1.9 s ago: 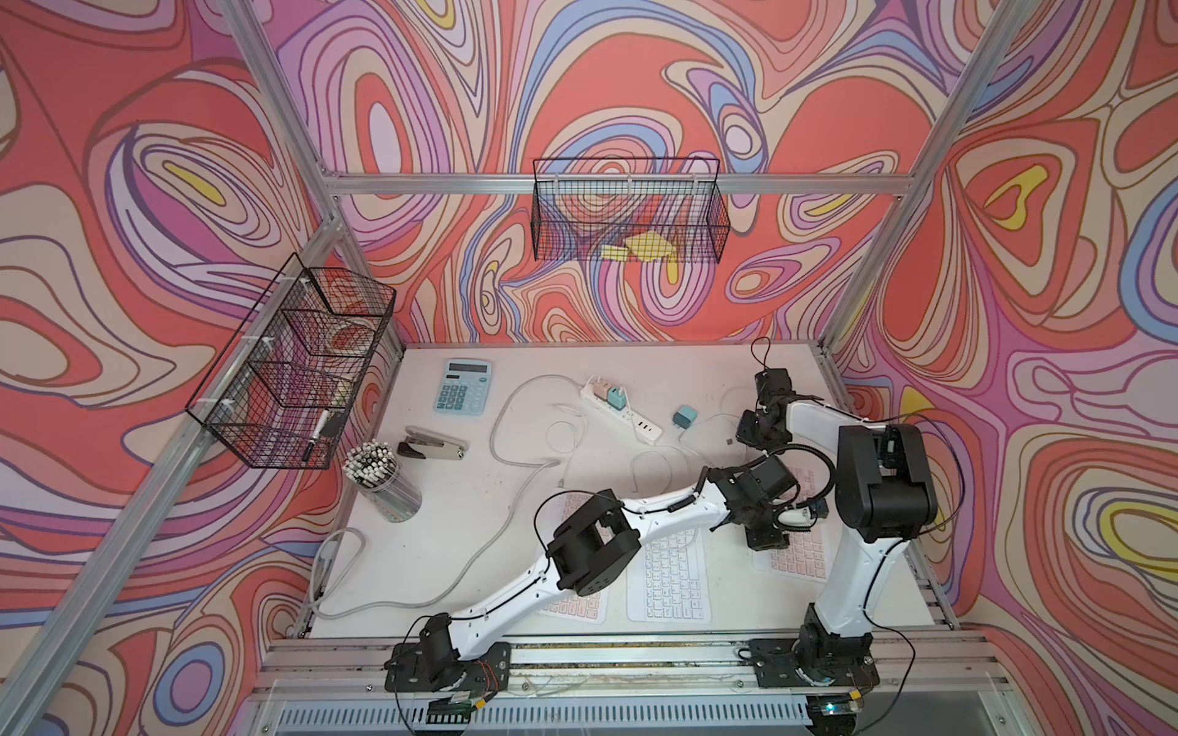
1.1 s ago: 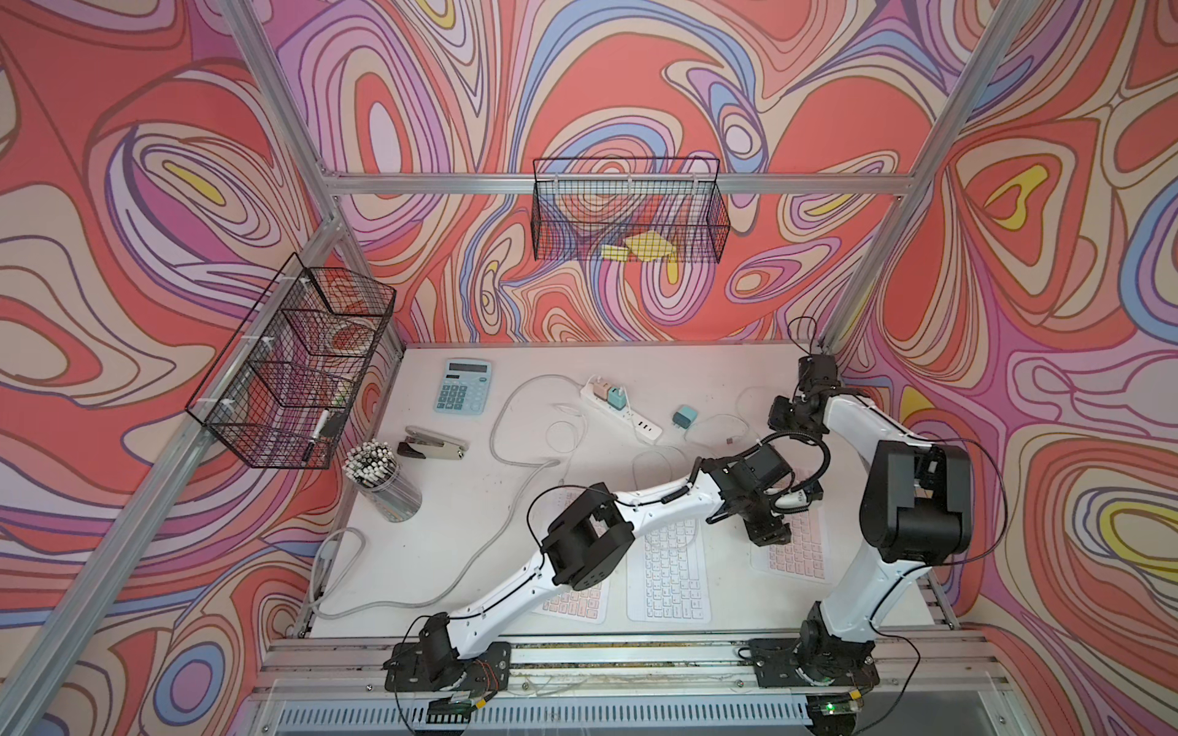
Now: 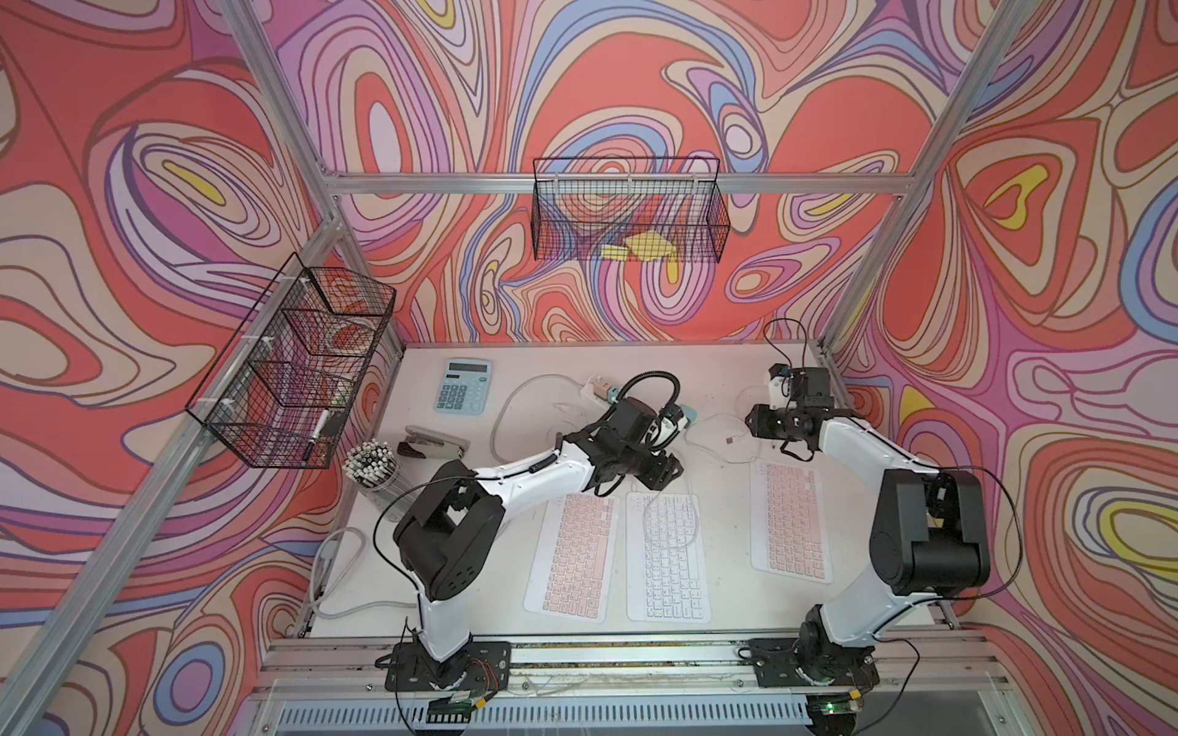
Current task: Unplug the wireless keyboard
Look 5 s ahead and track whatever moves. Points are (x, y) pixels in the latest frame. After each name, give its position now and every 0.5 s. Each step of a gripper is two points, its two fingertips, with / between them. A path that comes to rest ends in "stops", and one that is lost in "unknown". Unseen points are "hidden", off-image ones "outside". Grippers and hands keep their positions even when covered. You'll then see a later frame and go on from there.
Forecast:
robot's left gripper: (665, 458)/(682, 472) (605, 466)/(624, 470) (597, 457)/(615, 457) (592, 427)/(609, 422) (583, 414)/(596, 406) stops
robot's right gripper: (746, 421)/(761, 422) (699, 438)/(712, 434) (678, 443)/(689, 438) (658, 432)/(666, 428) (636, 411)/(644, 406) (627, 409)/(635, 403) (619, 406)/(629, 399) (614, 409)/(622, 403) stops

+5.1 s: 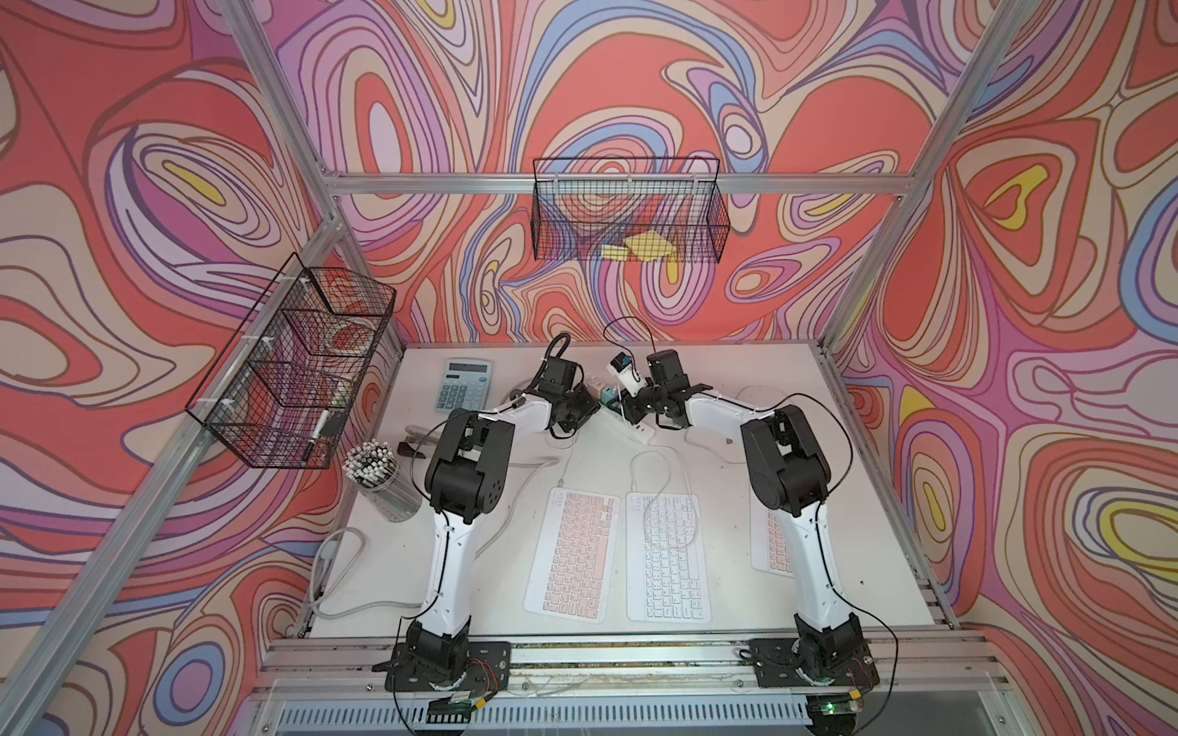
teal charger plug: (609, 397) (606, 399) (606, 397) (604, 399) (608, 398) (613, 397) (612, 394) (611, 392) (619, 389) (644, 384) (645, 393)
robot's left gripper: (590, 414)/(599, 405) (589, 415)/(597, 406) (589, 416)/(595, 408) (588, 415)/(594, 407) (592, 416)/(598, 409) (596, 416)/(603, 409) (595, 416)/(603, 408) (599, 415)/(605, 408) (599, 414)/(606, 407) (601, 417)/(610, 408) (606, 389)/(619, 380)
robot's right gripper: (608, 406)/(614, 400) (603, 406)/(610, 399) (603, 405)/(611, 400) (600, 407)/(606, 399) (608, 405)/(615, 400) (607, 406)/(614, 401) (605, 407)/(612, 400) (606, 401)/(612, 395) (615, 397)/(622, 392) (643, 392)/(650, 387) (643, 402)/(649, 398)

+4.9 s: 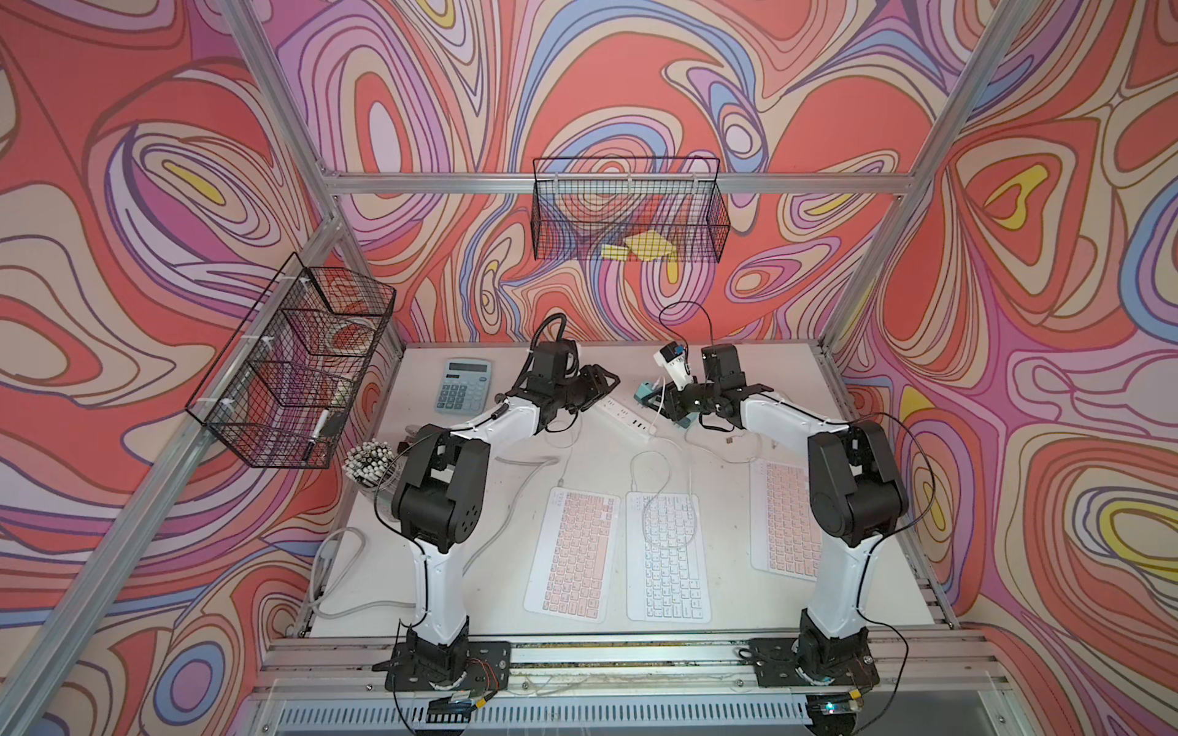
teal charger plug: (646, 392) (638, 400) (634, 403) (630, 403) (628, 404) (628, 408) (623, 411) (620, 418) stops
robot's left gripper: (606, 391)/(619, 381) (611, 393)/(620, 386) (625, 394)/(632, 391) (630, 397)/(636, 395) (635, 399)/(638, 397) (636, 403)/(638, 403) (629, 403)/(631, 401) (620, 405)/(626, 406) stops
robot's right gripper: (644, 401)/(650, 397) (637, 408)/(642, 405) (631, 410)/(634, 407) (629, 409)/(631, 407) (629, 413)/(630, 411) (630, 415)/(629, 414) (632, 421)/(635, 418) (660, 416)/(670, 415) (669, 390)/(677, 394) (632, 401)/(639, 407) (624, 408)/(631, 415)

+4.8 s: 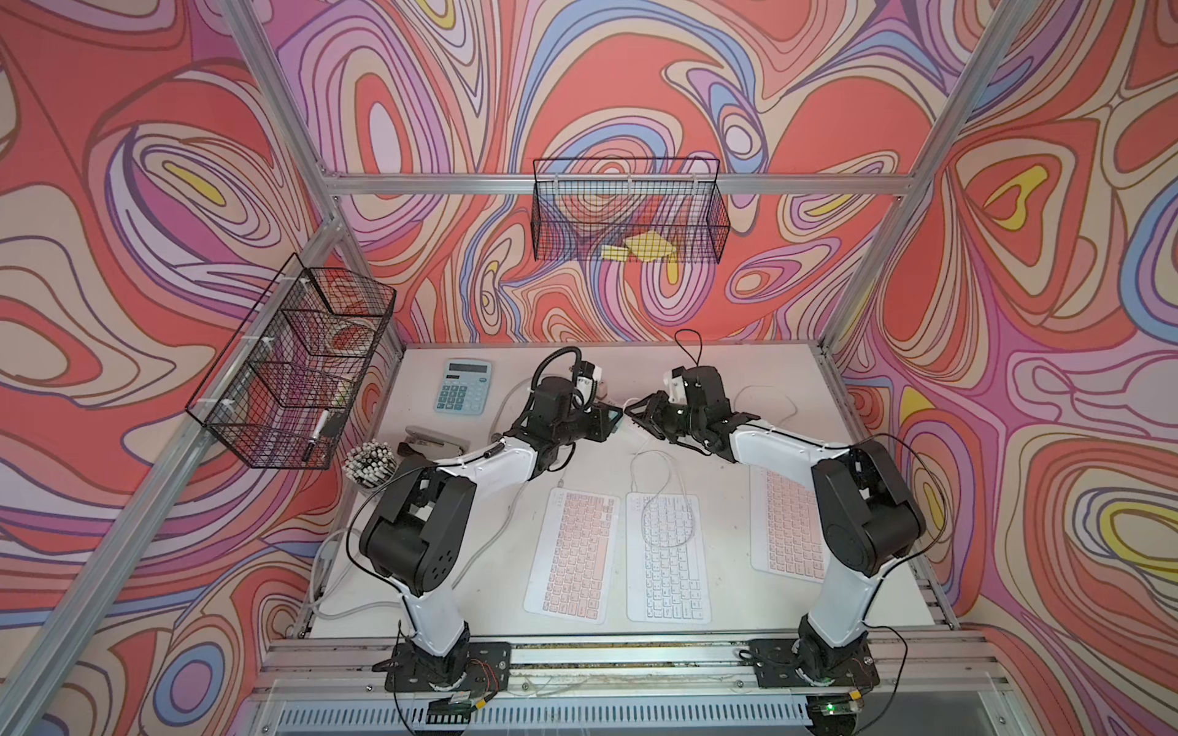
teal charger plug: (613, 418) (614, 419) (615, 422) (615, 427) (611, 440) (609, 438) (608, 444) stops
robot's left gripper: (614, 410)/(622, 412) (615, 409)/(624, 411) (616, 411)/(624, 412) (616, 419)/(624, 421) (612, 434)/(620, 435) (610, 432)/(619, 432) (610, 442)/(618, 441) (610, 443)/(619, 441) (605, 443)/(620, 440) (597, 441)/(616, 438) (591, 447)/(609, 445)
robot's right gripper: (625, 410)/(632, 417) (623, 404)/(629, 411) (622, 405)/(623, 406) (626, 412)/(627, 414) (657, 399)/(658, 401) (654, 413)/(656, 414) (647, 435)/(648, 435) (648, 451)/(650, 452) (650, 465)/(652, 465) (653, 468)/(655, 468) (655, 469)/(666, 471)

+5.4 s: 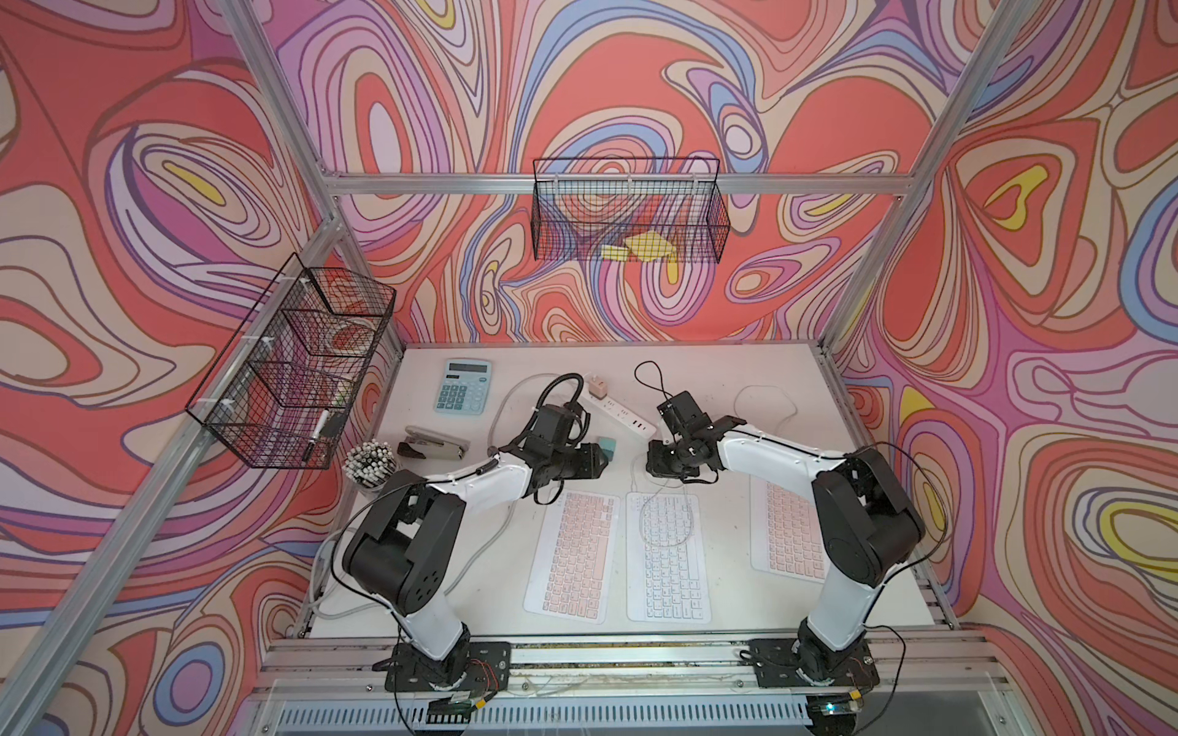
robot's left gripper: (592, 462)/(608, 461) (586, 495)/(602, 496) (588, 497)/(603, 498) (589, 497)/(604, 498) (605, 507)/(618, 511) (618, 549)/(630, 565) (658, 555)/(664, 579) (653, 564)/(657, 586) stops
robot's right gripper: (647, 468)/(657, 469) (636, 475)/(645, 476) (627, 487)/(640, 487) (631, 489)/(637, 489) (632, 488)/(636, 488) (629, 483)/(632, 484) (628, 483)/(631, 484) (627, 482)/(630, 483) (627, 481)/(630, 481) (628, 466)/(631, 467) (628, 467)/(636, 468)

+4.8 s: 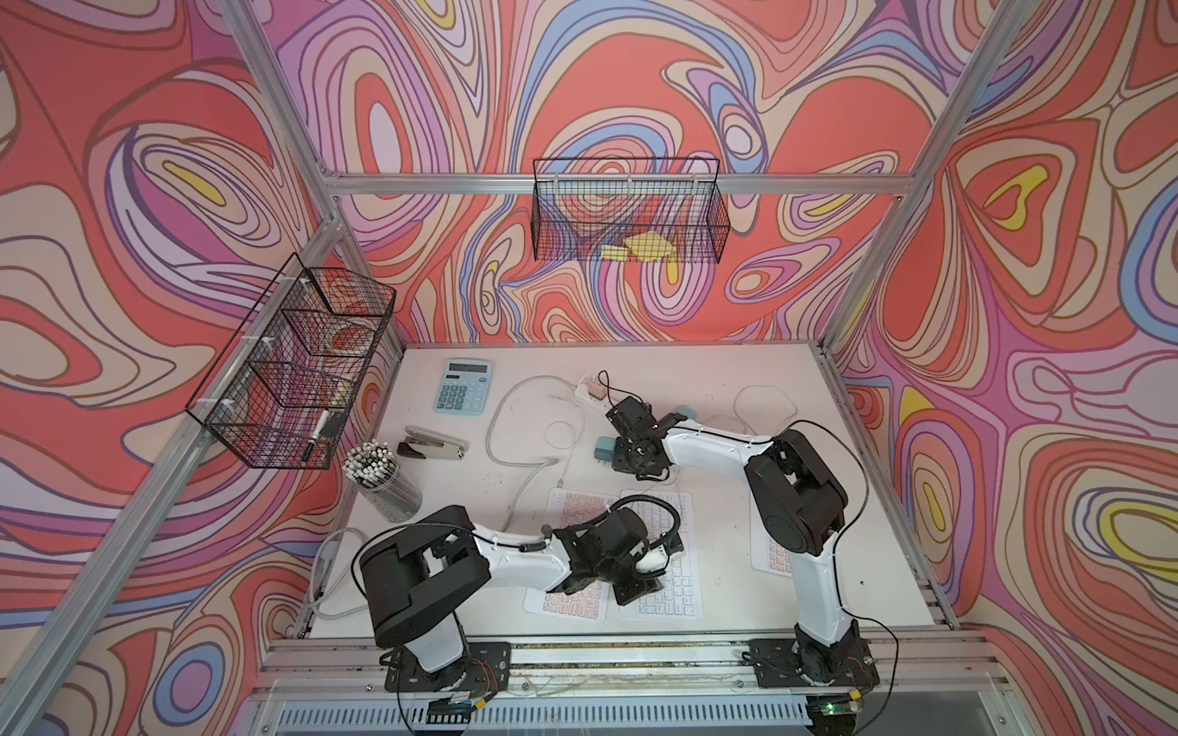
robot's left gripper: (654, 570)/(660, 590) (659, 555)/(668, 577) (647, 517)/(660, 536) (598, 478)/(614, 488) (558, 444)/(573, 445) (549, 407)/(563, 404) (551, 390)/(562, 385) (557, 388)/(567, 383) (564, 396)/(574, 390) (567, 377)/(577, 372) (567, 409)/(576, 403)
robot's right gripper: (628, 464)/(631, 464) (627, 465)/(640, 466) (646, 450)/(661, 451) (646, 439)/(661, 438) (622, 418)/(634, 415) (606, 413)/(616, 405) (601, 397)/(611, 390) (593, 396)/(601, 389) stops

